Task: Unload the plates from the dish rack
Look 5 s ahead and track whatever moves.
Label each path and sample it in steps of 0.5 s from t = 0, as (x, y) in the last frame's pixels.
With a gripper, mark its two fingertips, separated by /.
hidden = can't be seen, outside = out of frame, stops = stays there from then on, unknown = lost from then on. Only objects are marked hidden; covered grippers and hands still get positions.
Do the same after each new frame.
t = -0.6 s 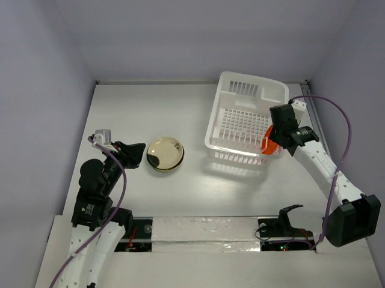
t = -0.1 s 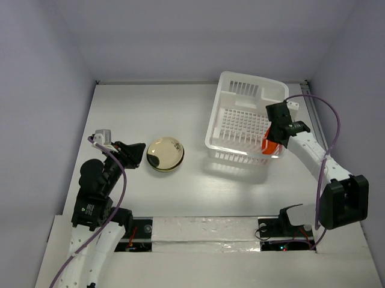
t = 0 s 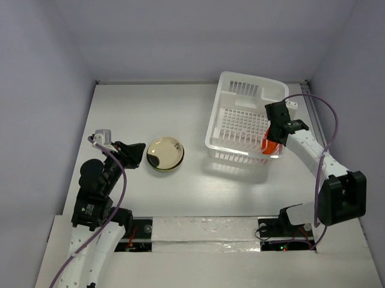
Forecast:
orange plate: (271, 139) (261, 128) (252, 117) (228, 107) (197, 127) (166, 147) (160, 153) (162, 153) (162, 153) (160, 153) (166, 151)
white plastic dish rack: (246, 118) (249, 117) (252, 117) stops
right gripper: (268, 138)/(273, 140) (262, 128)/(266, 130) (257, 119)/(260, 121) (239, 109)/(241, 110) (207, 126)/(209, 128) (176, 144)/(178, 146) (171, 148)/(173, 150) (177, 144)/(179, 147) (177, 142)/(180, 146) (171, 150)/(175, 152) (176, 148)/(180, 151)

